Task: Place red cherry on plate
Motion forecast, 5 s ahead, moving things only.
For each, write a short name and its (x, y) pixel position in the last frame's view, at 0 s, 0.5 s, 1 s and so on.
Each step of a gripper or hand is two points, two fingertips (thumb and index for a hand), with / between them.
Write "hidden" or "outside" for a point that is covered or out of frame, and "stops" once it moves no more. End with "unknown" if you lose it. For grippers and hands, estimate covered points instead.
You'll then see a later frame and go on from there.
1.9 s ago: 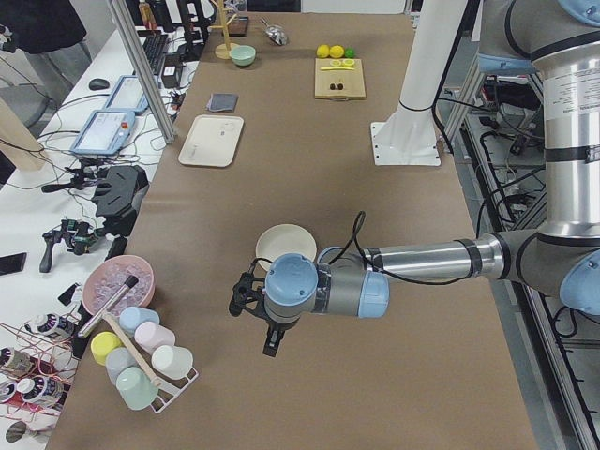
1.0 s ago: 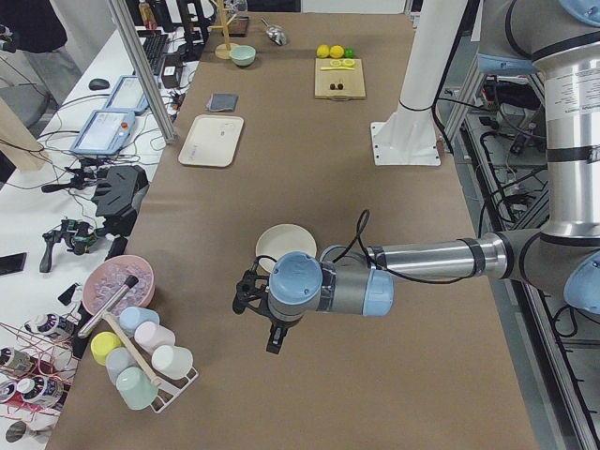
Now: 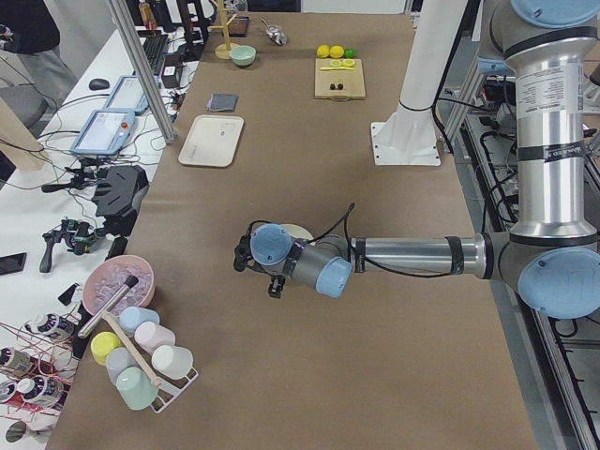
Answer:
cream round plate: (286, 247) (286, 247) (286, 247) (286, 248) (287, 248) (291, 245) (296, 245) (300, 243) (285, 221) (278, 198) (283, 175)
robot's left gripper: (277, 287)/(286, 258) (274, 290)/(283, 265) (276, 290)/(285, 267) (278, 292)/(285, 275) (283, 286)/(287, 275) (287, 278)/(289, 273) (293, 274)/(294, 270) (296, 270)/(296, 268) (287, 259)/(288, 257) (264, 215)/(264, 213) (273, 174)/(273, 173)

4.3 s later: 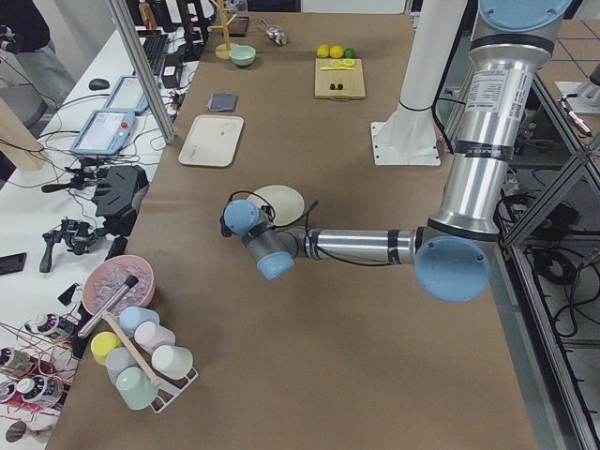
cream round plate: (276, 205) (281, 183) (287, 160) (293, 140) stops
robot's left gripper: (271, 233)/(271, 231) (267, 184)/(267, 182) (283, 163)/(283, 162) (293, 162)/(293, 161) (295, 161)/(295, 159) (290, 166)/(290, 150) (272, 192)/(274, 168) (265, 237)/(270, 211) (244, 283)/(253, 252) (240, 290)/(250, 257) (241, 286)/(251, 252)
robot's right gripper: outside outside outside outside outside outside outside outside outside outside (310, 24)/(307, 16)

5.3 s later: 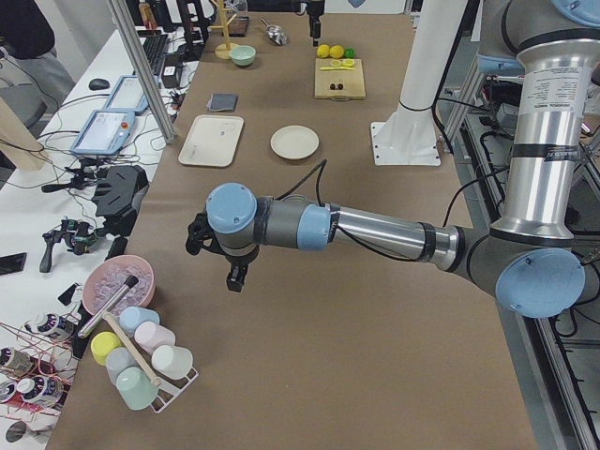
pair of dark red cherries: (337, 86) (337, 86) (337, 86) (337, 86) (337, 86) (337, 86) (337, 86) (337, 86) (337, 77) (328, 59) (314, 35)
robot's left gripper: (240, 283)/(251, 250) (240, 283)/(250, 249) (234, 276)/(244, 243) (233, 273)/(243, 240) (233, 272)/(243, 239) stops
robot's right gripper: (316, 50)/(313, 41) (329, 66)/(327, 57) (335, 77)/(333, 66) (334, 85)/(332, 75) (338, 87)/(336, 78) (340, 90)/(339, 81) (343, 89)/(341, 83) (343, 87)/(343, 87) (344, 82)/(343, 82) (335, 55)/(335, 55) (316, 30)/(316, 30)

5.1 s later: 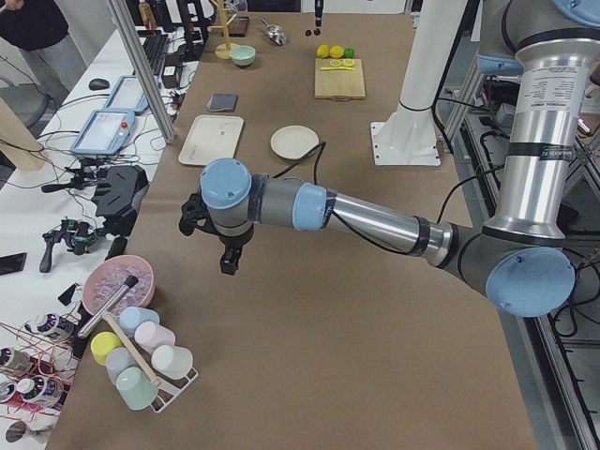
pair of dark red cherries: (312, 32) (297, 47) (283, 62) (283, 111) (292, 129) (298, 141) (296, 143) stops
hand on the left: (19, 1)/(22, 6) (32, 13)/(35, 20) (45, 26)/(48, 34) (14, 73)/(12, 80) (18, 62)/(15, 69) (21, 58)/(17, 65) (21, 66)/(17, 72) (21, 73)/(18, 79) (24, 66)/(21, 73) (27, 60)/(24, 67) (28, 54)/(26, 62)
hand on the right: outside outside (70, 15)/(76, 20) (58, 42)/(65, 47) (79, 38)/(85, 42) (90, 36)/(96, 41) (86, 38)/(91, 44) (82, 40)/(86, 47) (85, 34)/(89, 40) (88, 29)/(92, 34) (90, 25)/(94, 30)
robot's left gripper: (235, 268)/(245, 235) (234, 267)/(245, 235) (233, 266)/(244, 233) (233, 264)/(242, 231) (233, 265)/(243, 232) (235, 266)/(244, 233) (235, 267)/(244, 234) (236, 268)/(244, 235) (235, 269)/(243, 236) (231, 277)/(240, 245) (224, 294)/(235, 263)
robot's right gripper: (314, 29)/(314, 29) (292, 43)/(292, 43) (287, 78)/(287, 77) (289, 110)/(289, 109) (302, 130)/(302, 129) (302, 142)/(302, 142) (300, 144)/(301, 138) (297, 121)/(300, 107) (287, 71)/(289, 59) (285, 34)/(283, 23) (285, 6)/outside

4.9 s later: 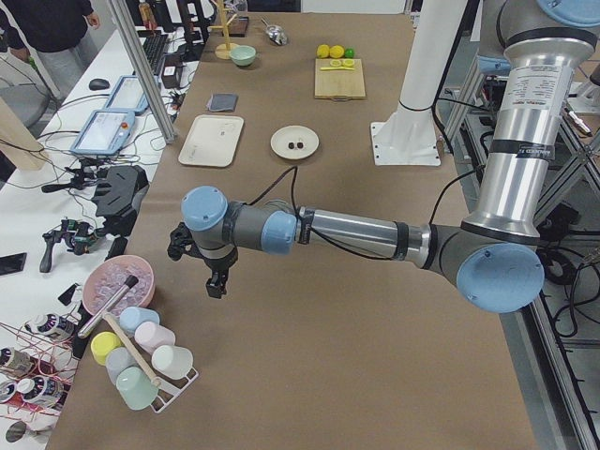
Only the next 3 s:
hand on the left: (29, 54)/(26, 62) (25, 54)/(23, 61) (32, 48)/(33, 57) (41, 42)/(45, 52) (45, 45)/(50, 55) (44, 55)/(49, 65) (44, 63)/(49, 73)
hand on the right: (90, 24)/(95, 29) (88, 27)/(93, 32) (78, 25)/(84, 30) (66, 22)/(73, 28) (59, 22)/(66, 27) (57, 24)/(63, 28) (55, 25)/(61, 29)
robot's left gripper: (223, 292)/(234, 261) (243, 296)/(254, 264) (267, 293)/(276, 261) (264, 310)/(272, 278) (256, 325)/(262, 292) (250, 339)/(255, 304) (248, 341)/(253, 306)
robot's right gripper: (285, 9)/(281, 1) outside outside outside outside outside outside

